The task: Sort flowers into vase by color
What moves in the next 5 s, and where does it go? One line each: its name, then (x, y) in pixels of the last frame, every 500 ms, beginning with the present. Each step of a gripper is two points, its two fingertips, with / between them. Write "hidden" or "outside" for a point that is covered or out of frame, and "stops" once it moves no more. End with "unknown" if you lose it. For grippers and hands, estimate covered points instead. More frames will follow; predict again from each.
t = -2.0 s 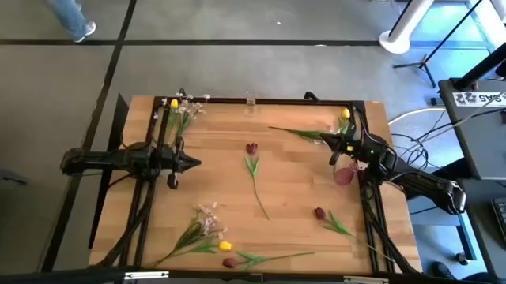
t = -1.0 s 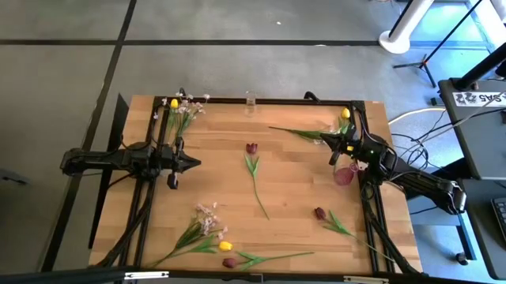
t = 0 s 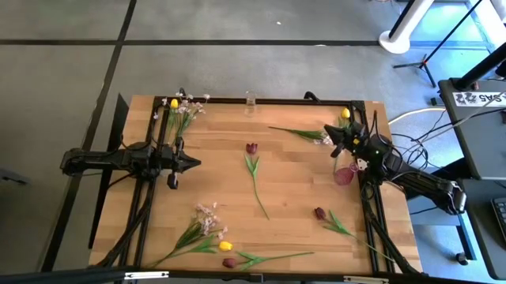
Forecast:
white blossom sprig: (314, 136) (314, 136) (314, 136) (313, 134) (310, 128) (300, 107) (274, 71) (265, 58) (258, 60) (250, 78) (246, 76)
yellow tulip: (342, 133) (342, 133) (342, 133) (342, 133) (339, 133) (331, 130) stops
robot's left gripper: (201, 163)/(200, 164) (201, 163)/(200, 164) (201, 163)/(200, 164) (201, 163)/(200, 164) (201, 163)/(200, 164) (201, 163)/(200, 164) (201, 163)/(200, 164) (201, 163)/(200, 164) (201, 163)/(200, 164) (200, 162)/(200, 163) (194, 143)/(194, 143)
robot's right gripper: (325, 126)/(325, 126) (309, 127)/(313, 125) (295, 128)/(307, 138) (312, 125)/(321, 137) (311, 125)/(316, 129) (295, 104)/(296, 104) (279, 71)/(279, 71) (260, 58)/(260, 58) (253, 67)/(254, 66) (249, 84)/(252, 80) (259, 82)/(268, 71)

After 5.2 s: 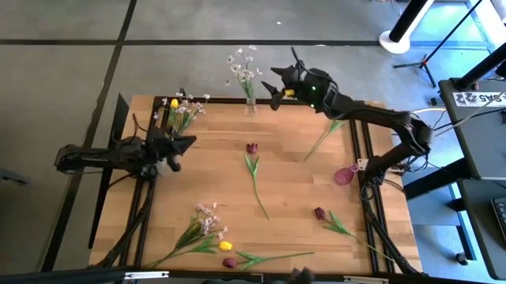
pale pink blossom sprig: (183, 117) (183, 117) (183, 117) (183, 117) (183, 117) (185, 117) (197, 117) (231, 122) (234, 142) stops
robot's left gripper: (197, 137)/(197, 138) (195, 121)/(196, 121) (185, 117)/(185, 117) (191, 115)/(193, 116) (182, 115)/(189, 117) (186, 118)/(193, 120) (198, 117)/(199, 117) (233, 124)/(233, 124) (238, 150)/(238, 150) (241, 149)/(241, 150) (245, 147)/(245, 149)
robot's right gripper: (261, 84)/(269, 72) (262, 118)/(269, 105) (280, 143)/(288, 130) (287, 150)/(295, 137) (288, 149)/(295, 136) (287, 152)/(294, 138) (294, 145)/(300, 131) (278, 166)/(278, 150) (252, 164)/(253, 148) (244, 165)/(245, 149) (239, 158)/(239, 152)

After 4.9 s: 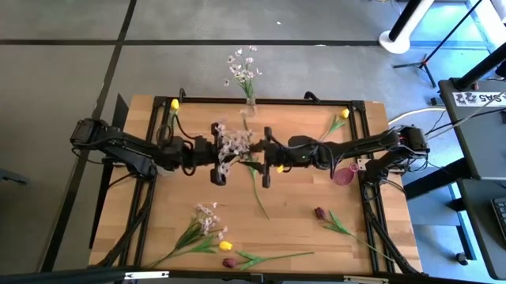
pale pink blossom sprig: (235, 144) (246, 130) (270, 96) (272, 75) (262, 67) (262, 66) (260, 63) (258, 63) (255, 70) (255, 77) (256, 79)
robot's left gripper: (244, 147)/(244, 148) (230, 147)/(230, 157) (218, 159)/(217, 167) (221, 153)/(221, 160) (222, 151)/(223, 158) (222, 148)/(223, 155) (222, 148)/(223, 155) (221, 146)/(223, 153) (221, 146)/(223, 153) (223, 146)/(225, 153) (223, 153)/(225, 160)
robot's right gripper: (239, 160)/(239, 151) (241, 144)/(241, 143) (259, 100)/(259, 99) (264, 75)/(264, 74) (251, 76)/(252, 76) (254, 72)/(254, 71) (255, 71)/(255, 70) (251, 70)/(251, 69) (248, 82)/(249, 81) (251, 90)/(258, 82) (267, 109)/(275, 96)

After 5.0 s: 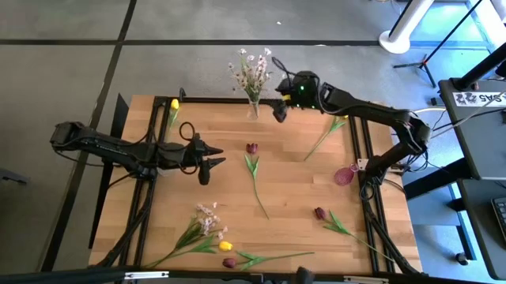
dark purple tulip: (254, 171) (254, 171) (254, 171) (254, 171) (254, 170) (268, 159) (286, 145) (306, 133) (336, 131) (366, 130) (368, 133)
robot's left gripper: (223, 152)/(225, 159) (222, 165)/(223, 172) (220, 174)/(220, 181) (220, 174)/(220, 181) (220, 175)/(220, 182) (220, 174)/(220, 182) (220, 174)/(221, 181) (221, 167)/(222, 175) stops
robot's right gripper: (267, 106)/(275, 93) (267, 158)/(273, 146) (251, 171)/(260, 163) (248, 158)/(257, 154) (250, 159)/(252, 158) (246, 159)/(250, 156) (246, 142)/(246, 141) (311, 129)/(311, 129) (365, 124)/(365, 124) (367, 123)/(367, 123) (351, 134)/(351, 133)

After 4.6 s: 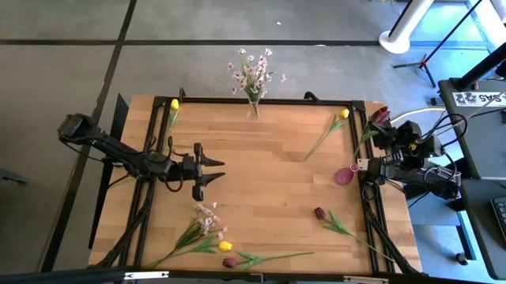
dark purple tulip: (372, 129) (367, 134) (366, 141) (374, 150) (362, 144) (348, 149) (343, 151) stops
robot's right gripper: (368, 123)/(368, 123) (349, 139)/(348, 138) (365, 142)/(365, 139) (373, 159)/(375, 150) (379, 170)/(378, 161) (364, 177)/(360, 169) (358, 171)/(350, 162) (335, 175)/(325, 165) (323, 250)/(314, 239) (336, 241)/(342, 232) (329, 233)/(334, 225)

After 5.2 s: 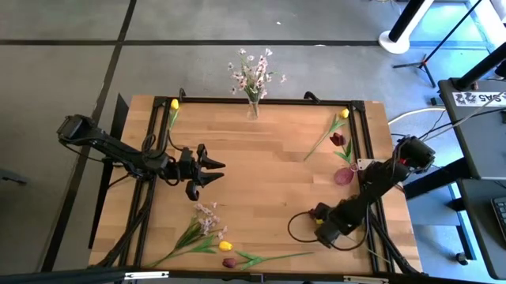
dark purple tulip: (338, 229) (309, 208) (359, 179) (391, 150) (390, 133) (380, 136) (374, 143) (368, 150) (365, 152) stops
robot's left gripper: (225, 167)/(224, 175) (225, 167)/(224, 175) (225, 167)/(224, 175) (225, 167)/(224, 175) (225, 167)/(224, 175) (225, 167)/(224, 175) (225, 167)/(224, 175) (226, 167)/(224, 175) (223, 162)/(221, 170) (245, 193)/(242, 202) (254, 190)/(255, 199)
robot's right gripper: (328, 229)/(332, 224) (301, 212)/(301, 211) (345, 179)/(344, 179) (388, 153)/(388, 152) (379, 134)/(379, 134) (364, 151)/(364, 150) (363, 158)/(361, 146) (374, 147)/(371, 131) (383, 138)/(380, 121) (378, 138)/(376, 120) (371, 131)/(372, 114)

